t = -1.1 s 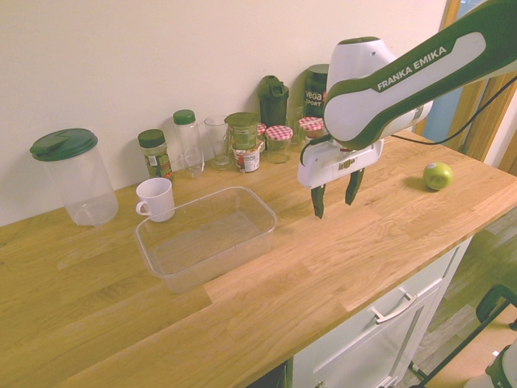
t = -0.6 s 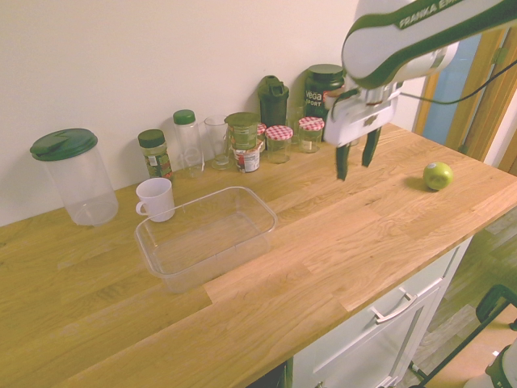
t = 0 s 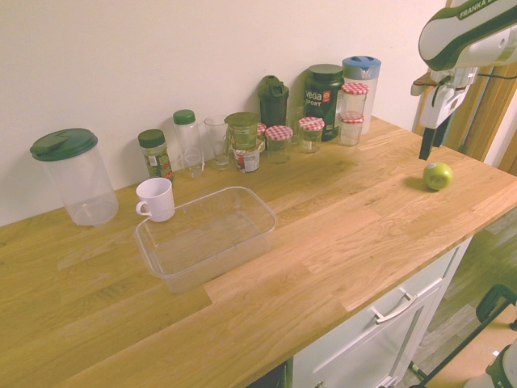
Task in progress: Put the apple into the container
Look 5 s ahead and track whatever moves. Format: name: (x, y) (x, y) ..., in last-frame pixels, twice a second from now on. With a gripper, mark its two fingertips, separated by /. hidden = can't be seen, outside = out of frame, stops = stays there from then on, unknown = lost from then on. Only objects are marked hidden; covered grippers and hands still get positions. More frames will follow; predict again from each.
green apple: (437, 176) (438, 176) (440, 176) (440, 176) (410, 161) (365, 139) (296, 168) (236, 211) (223, 224) (222, 226) (218, 224)
robot gripper: (423, 160)/(436, 147) (423, 174)/(436, 161) (430, 182)/(442, 169) (434, 188)/(445, 174) (403, 175)/(417, 162) (356, 154)/(374, 141) (285, 186)/(309, 170) (224, 231)/(252, 211) (211, 243)/(239, 223) (211, 243)/(238, 227) (210, 232)/(239, 215)

